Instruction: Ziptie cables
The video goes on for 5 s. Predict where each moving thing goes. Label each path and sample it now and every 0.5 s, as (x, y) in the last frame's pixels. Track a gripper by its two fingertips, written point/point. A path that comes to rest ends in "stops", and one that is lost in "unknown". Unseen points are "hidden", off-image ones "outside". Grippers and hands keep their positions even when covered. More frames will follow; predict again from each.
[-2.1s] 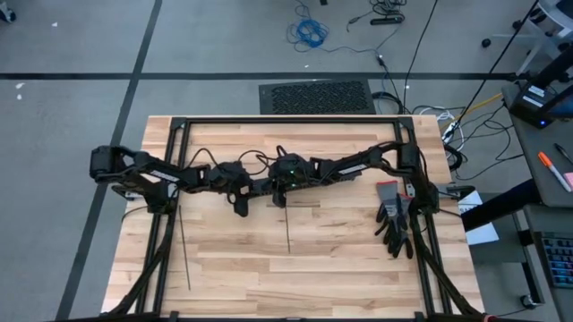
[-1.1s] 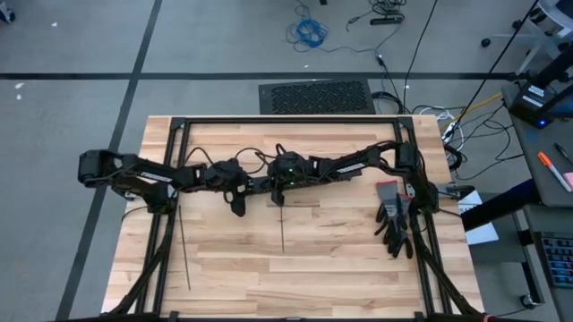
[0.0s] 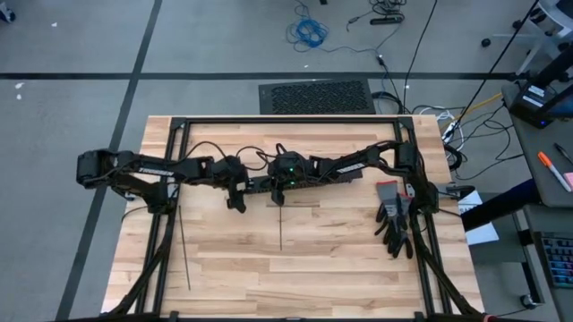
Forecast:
black zip tie: (280, 218) (276, 220) (275, 221) (275, 221) (275, 221) (275, 221) (281, 223) (286, 226) (287, 227) (284, 225) (281, 224)
robot's left gripper: (245, 178)/(248, 192) (246, 178)/(248, 192) (237, 174)/(240, 188) (233, 156)/(237, 172) (250, 165)/(250, 181) (248, 167)/(246, 185) (254, 171)/(253, 189) (259, 178)/(256, 195) (259, 183)/(259, 200) stops
robot's right gripper: (261, 186)/(261, 186) (260, 191)/(260, 187) (261, 190)/(261, 183) (287, 166)/(290, 158) (301, 190)/(303, 182) (279, 197)/(282, 186) (278, 196)/(280, 185) (278, 195)/(281, 184) (279, 196)/(282, 185) (278, 194)/(282, 185) (270, 190)/(272, 183)

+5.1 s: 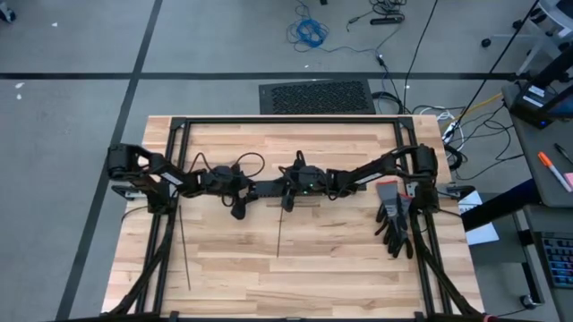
robot's right gripper: (270, 188)/(273, 182) (272, 182)/(272, 182) (262, 186)/(262, 186) (259, 189)/(259, 189) (257, 191)/(257, 191) (257, 189)/(257, 189) (262, 181)/(262, 181) (267, 185)/(267, 185) (262, 186)/(262, 186) stops

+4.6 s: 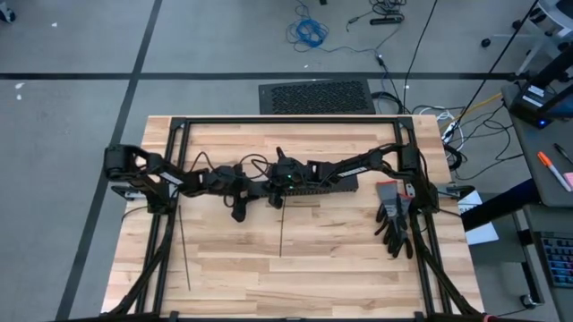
robot's left gripper: (258, 187)/(259, 200) (260, 186)/(260, 201) (246, 181)/(245, 197) (237, 177)/(240, 192) (236, 175)/(242, 188) (228, 157)/(237, 170) (235, 158)/(239, 176) (226, 173)/(226, 191) (225, 179)/(224, 197) (227, 180)/(225, 198) (225, 170)/(227, 186)
robot's right gripper: (263, 186)/(263, 186) (262, 186)/(262, 186) (262, 187)/(262, 187) (257, 185)/(258, 179) (295, 167)/(298, 161) (346, 143)/(350, 138) (335, 155)/(338, 150) (362, 188)/(360, 181) (361, 196)/(359, 189) (362, 199)/(361, 191) (358, 178)/(359, 171)

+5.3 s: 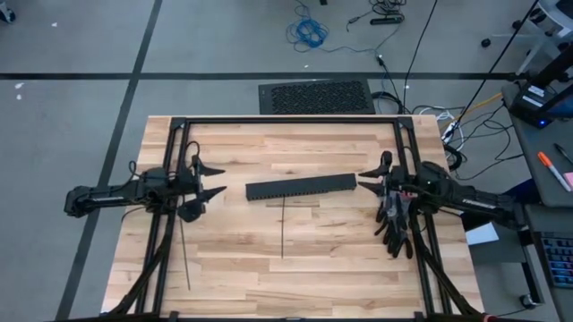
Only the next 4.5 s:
robot's right gripper: (358, 182)/(358, 175) (358, 178)/(359, 171) (351, 195)/(351, 188) (360, 182)/(360, 175) (359, 187)/(359, 180) stops

